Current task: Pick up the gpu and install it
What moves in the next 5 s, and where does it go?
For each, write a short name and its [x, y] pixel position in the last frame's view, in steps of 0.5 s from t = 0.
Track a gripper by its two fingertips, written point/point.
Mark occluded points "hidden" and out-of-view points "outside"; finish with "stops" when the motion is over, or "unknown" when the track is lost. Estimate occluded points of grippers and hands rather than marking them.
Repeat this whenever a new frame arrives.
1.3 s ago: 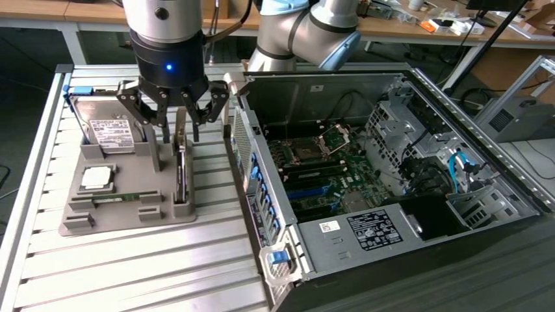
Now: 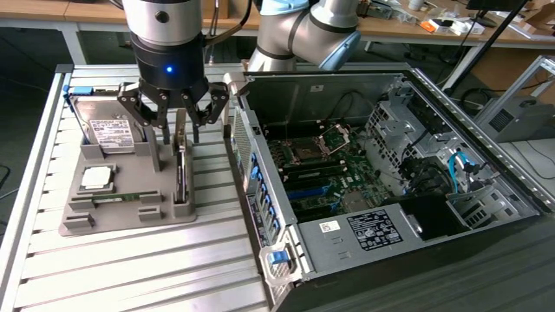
gripper: [194, 137]/[168, 138] [194, 138]/[168, 139] [194, 139]/[168, 140] [194, 140]/[168, 141] [194, 142]/[169, 143] [195, 147]/[169, 148] stops

